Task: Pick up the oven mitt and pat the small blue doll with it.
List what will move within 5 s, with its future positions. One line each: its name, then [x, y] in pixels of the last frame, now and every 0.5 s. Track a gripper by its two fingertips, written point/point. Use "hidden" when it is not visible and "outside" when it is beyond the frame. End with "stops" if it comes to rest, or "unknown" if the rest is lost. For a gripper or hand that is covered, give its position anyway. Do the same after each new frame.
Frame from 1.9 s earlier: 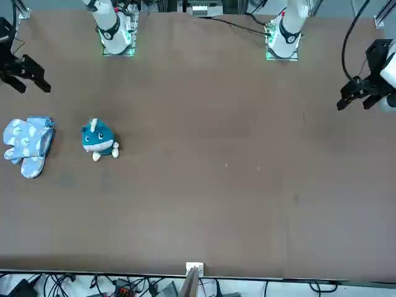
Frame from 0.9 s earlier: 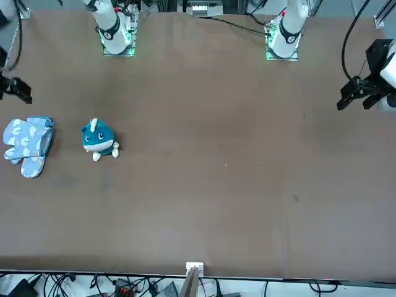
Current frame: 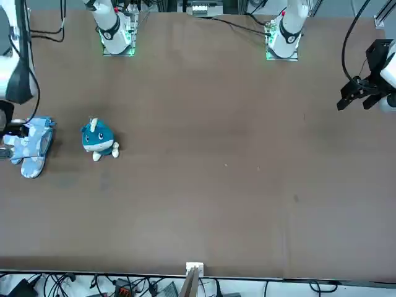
blue patterned oven mitt: [27, 140] [27, 140] [27, 140] [27, 140] [27, 140] [27, 140] [27, 141] [27, 141] [19, 142] [24, 134] [40, 135]
left gripper: [27, 135]/[4, 134] [43, 142]/[19, 142] [48, 144]/[25, 144] [53, 145]/[32, 145] [54, 146]/[37, 145] [52, 146]/[39, 145] [49, 146]/[41, 146] [46, 146]/[43, 146] [36, 140]/[32, 140] [28, 130]/[25, 131] [41, 130]/[38, 132]

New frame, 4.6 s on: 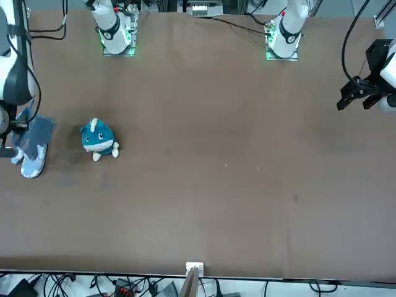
blue patterned oven mitt: [26, 132] [45, 135] [65, 139] [71, 152] [68, 149] [70, 141] [73, 141] [69, 152] [61, 140] [71, 136] [73, 148]
left gripper: [27, 127]/[24, 129] [45, 131]/[42, 133] [63, 135]/[61, 138] [66, 145]/[64, 148] [62, 144]/[60, 147] [65, 138]/[63, 141] [72, 141]/[70, 144] [68, 148]/[66, 152] [62, 140]/[61, 143] [72, 136]/[71, 139] [72, 146]/[71, 150]

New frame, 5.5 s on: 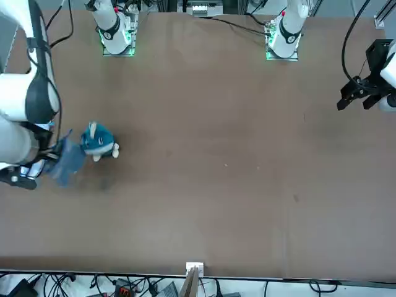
blue patterned oven mitt: [65, 160] [28, 145] [1, 136] hidden [14, 142] [17, 143] [23, 145] [28, 146] stops
left gripper: [59, 155]/[58, 157] [37, 148]/[34, 150] outside outside [22, 144]/[19, 145] [33, 144]/[25, 145] [47, 145]/[33, 146] [61, 146]/[41, 147] [55, 143]/[32, 144] [51, 139]/[25, 141] [50, 128]/[23, 129]

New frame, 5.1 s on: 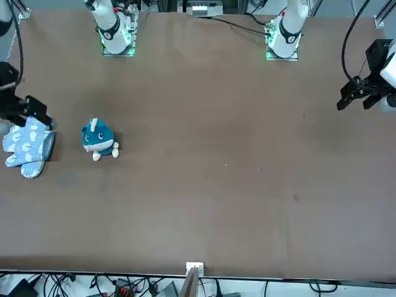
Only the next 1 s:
left gripper: [51, 125]/[23, 126] [54, 113]/[27, 114] [54, 104]/[28, 105]

